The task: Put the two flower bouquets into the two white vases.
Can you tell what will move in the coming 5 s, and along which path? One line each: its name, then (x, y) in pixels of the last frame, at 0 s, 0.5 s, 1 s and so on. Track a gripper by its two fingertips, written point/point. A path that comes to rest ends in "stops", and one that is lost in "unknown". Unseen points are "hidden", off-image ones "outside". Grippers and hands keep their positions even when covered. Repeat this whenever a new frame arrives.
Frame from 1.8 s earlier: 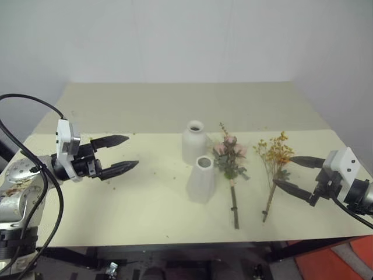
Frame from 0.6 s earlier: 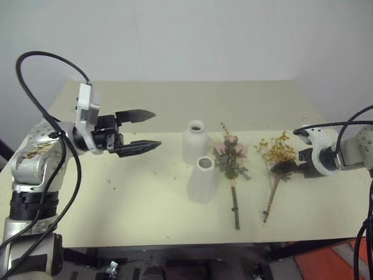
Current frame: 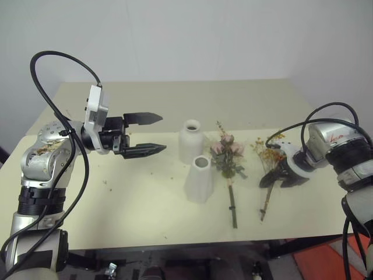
yellow flower bouquet: (273, 166) (271, 165) (277, 96) (269, 39) (226, 42) (196, 55) (187, 83) (188, 99) stops
left gripper: (163, 119)/(167, 147) (164, 118)/(168, 147) (161, 116)/(165, 144) (157, 112)/(163, 139) (151, 110)/(161, 131) (149, 110)/(161, 129) (149, 111)/(161, 129) (150, 111)/(162, 131) (153, 115)/(160, 140) (160, 119)/(162, 148) (163, 121)/(164, 150)
right gripper: (280, 187)/(259, 187) (268, 190)/(260, 190) (264, 129)/(258, 130) (250, 77)/(246, 80) (211, 82)/(207, 85) (193, 98)/(189, 101) (188, 107)/(182, 113) (202, 113)/(192, 126) (229, 129)/(222, 138) (238, 159)/(233, 162) (231, 179)/(225, 182)

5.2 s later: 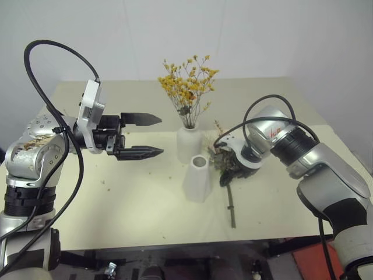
pink rose bouquet: (228, 167) (225, 164) (255, 123) (265, 89) (256, 69) (248, 50) (220, 65) (211, 74) (205, 81) stops
right gripper: (228, 183)/(220, 185) (235, 178)/(230, 180) (255, 145)/(251, 147) (253, 122)/(248, 125) (238, 113)/(232, 117) (222, 103)/(216, 108) (207, 119)/(201, 125) (205, 127)/(199, 133) (203, 131)/(197, 138) (201, 132)/(194, 139) (200, 133)/(193, 140)

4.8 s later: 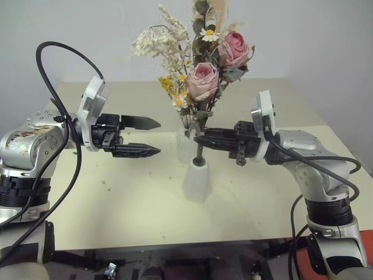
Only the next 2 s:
pink rose bouquet: (203, 83) (203, 84) (201, 94) (198, 106) (195, 117)
left gripper: (161, 125)/(161, 150) (161, 125)/(161, 150) (161, 125)/(161, 150) (158, 130)/(159, 154) (154, 135)/(157, 157)
right gripper: (200, 132)/(194, 139) (199, 133)/(193, 140) (199, 141)/(193, 147) (218, 141)/(211, 155) (237, 141)/(230, 163)

